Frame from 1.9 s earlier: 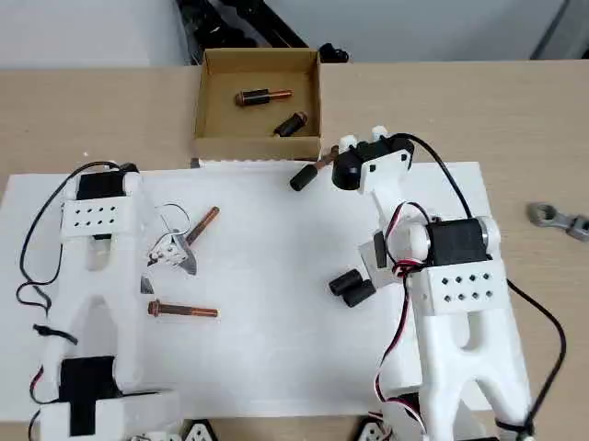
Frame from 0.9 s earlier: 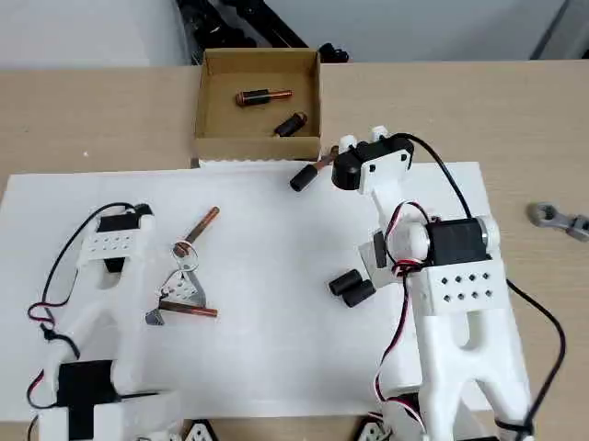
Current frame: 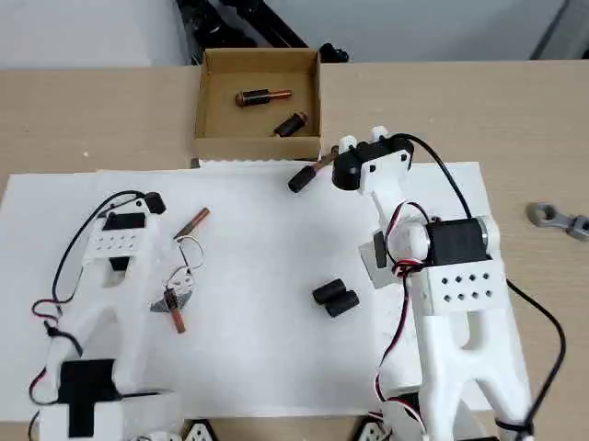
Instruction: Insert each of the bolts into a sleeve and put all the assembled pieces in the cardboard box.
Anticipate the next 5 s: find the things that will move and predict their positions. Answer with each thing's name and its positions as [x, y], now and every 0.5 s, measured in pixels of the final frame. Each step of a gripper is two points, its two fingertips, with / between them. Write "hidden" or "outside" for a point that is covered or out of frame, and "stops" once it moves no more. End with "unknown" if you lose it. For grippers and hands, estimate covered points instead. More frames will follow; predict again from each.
copper-colored bolt: [171, 304] [179, 280] [147, 206] [103, 161] [98, 169] [91, 171] [70, 173] stops
black sleeve: [341, 304] [341, 304] [341, 304] [341, 304] hidden [341, 304] [341, 304] hidden [341, 304] [341, 308] [383, 370]
left gripper: [168, 311]/[180, 308] [171, 285]/[185, 288] [140, 219]/[153, 219] [95, 175]/[111, 175] [90, 179]/[107, 179] [83, 181]/[100, 180] [62, 182]/[79, 181] stops
right gripper: [384, 275]/[419, 257] [384, 275]/[419, 257] [354, 288]/[389, 258] [342, 309]/[375, 277] [339, 317]/[364, 281] [336, 308]/[350, 269] [334, 309]/[340, 269] [335, 314]/[336, 275] [339, 307]/[334, 272] [334, 298]/[329, 271] [331, 295]/[327, 273]

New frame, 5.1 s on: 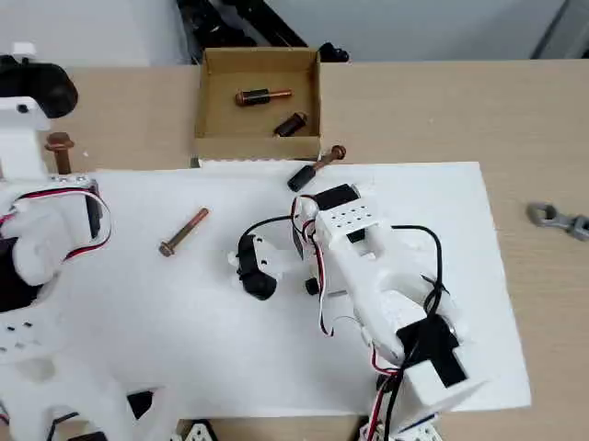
copper-colored bolt: [65, 175] [65, 175] [65, 175] [65, 175] [82, 139] [100, 103] [134, 106] [164, 134] [181, 166] [200, 168] [219, 169]
black sleeve: [322, 284] [322, 285] hidden [412, 217] [357, 186] [302, 156] [260, 173] [231, 203] [226, 222] [236, 220] [247, 217]
left gripper: [58, 183]/[75, 182] [58, 183]/[75, 182] [58, 183]/[75, 182] [58, 183]/[75, 182] [75, 145]/[93, 142] [91, 107]/[111, 103] [126, 112]/[146, 109] [156, 140]/[178, 139] [173, 169]/[198, 168] [192, 170]/[216, 169] [212, 171]/[235, 169]
right gripper: [330, 295]/[327, 274] [329, 295]/[328, 275] [354, 241]/[368, 225] [411, 230]/[432, 224] [357, 202]/[376, 193] [302, 174]/[319, 162] [258, 189]/[275, 175] [226, 216]/[243, 200] [218, 233]/[237, 214] [228, 229]/[246, 209] [238, 226]/[255, 205]

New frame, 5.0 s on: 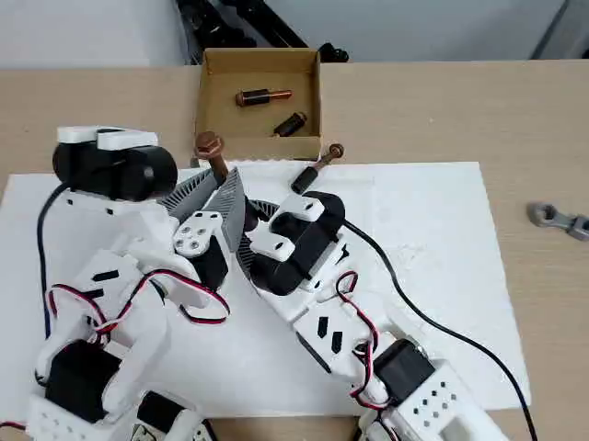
copper-colored bolt: [219, 169] [224, 176] [234, 189] [256, 197] [257, 156] hidden hidden hidden hidden [280, 113] [280, 113]
black sleeve: [247, 217] [248, 216] [249, 215] [260, 206] hidden [268, 117] [274, 112] stops
left gripper: [212, 171]/[235, 169] [217, 176]/[240, 176] [222, 184]/[246, 184] [227, 188]/[262, 194] [202, 194]/[216, 197] [114, 210]/[129, 209] [80, 221]/[94, 220] [77, 220]/[92, 218] [77, 215]/[92, 213] [81, 210]/[94, 208] [86, 206]/[97, 204]
right gripper: [238, 226]/[255, 205] [239, 225]/[255, 204] [241, 225]/[257, 204] [253, 214]/[270, 196] [252, 173]/[270, 159] [259, 139]/[277, 129] [268, 119]/[285, 111] [271, 114]/[294, 105] [287, 130]/[316, 117] [319, 196]/[347, 177] [350, 293]/[375, 269]

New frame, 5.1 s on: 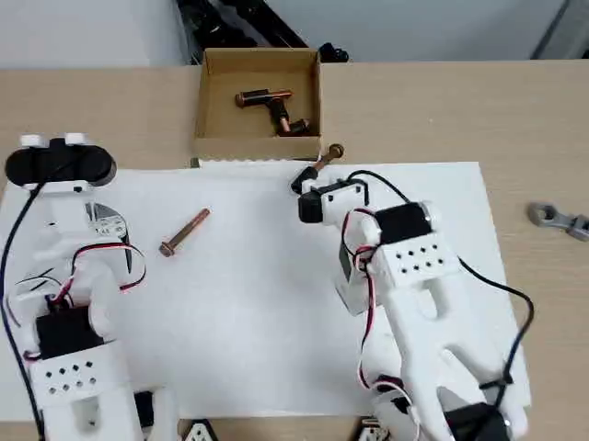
left gripper: [87, 205]/[98, 204] [87, 204]/[98, 203] [87, 204]/[98, 203] [89, 204]/[99, 203] [91, 203]/[101, 202] [93, 203]/[102, 202] [96, 202]/[105, 201] stops
right gripper: [353, 305]/[379, 280] [389, 356]/[407, 328] [378, 371]/[391, 340] [378, 371]/[391, 340] [378, 370]/[390, 340] [377, 369]/[389, 340] [378, 369]/[393, 340] [379, 369]/[396, 340] [387, 364]/[405, 337] [400, 357]/[416, 332] [404, 359]/[419, 333]

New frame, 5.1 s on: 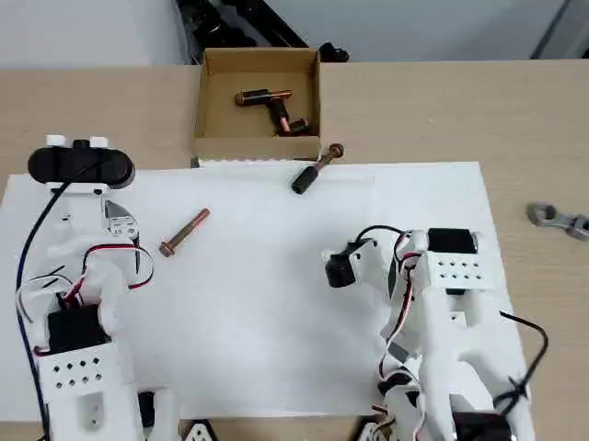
black sleeve: [395, 380] [395, 380] [395, 381] [395, 382] [395, 383] [395, 383] [394, 383] [390, 379] [385, 376] stops
right gripper: [404, 359]/[419, 333] [406, 364]/[420, 337] [404, 374]/[419, 349] [398, 376]/[415, 352] [391, 376]/[410, 353] [387, 377]/[407, 354] [389, 377]/[409, 354] [401, 376]/[420, 353] [413, 375]/[430, 352] [422, 372]/[438, 350] [417, 362]/[435, 340]

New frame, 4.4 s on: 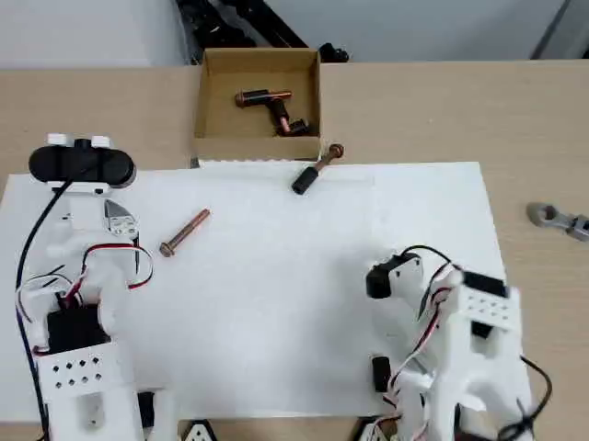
black sleeve: [382, 374] [385, 374] [388, 373] [387, 373] [386, 374] [390, 375] [393, 376] [395, 378] [393, 379] [393, 379] [400, 377]
right gripper: [422, 374]/[439, 352] [418, 364]/[435, 342] [413, 353]/[432, 332] [409, 350]/[428, 329] [391, 353]/[410, 331] [370, 353]/[390, 330] [376, 357]/[395, 334] [381, 360]/[400, 337] [386, 352]/[407, 329] [397, 347]/[419, 324] [420, 338]/[444, 321]

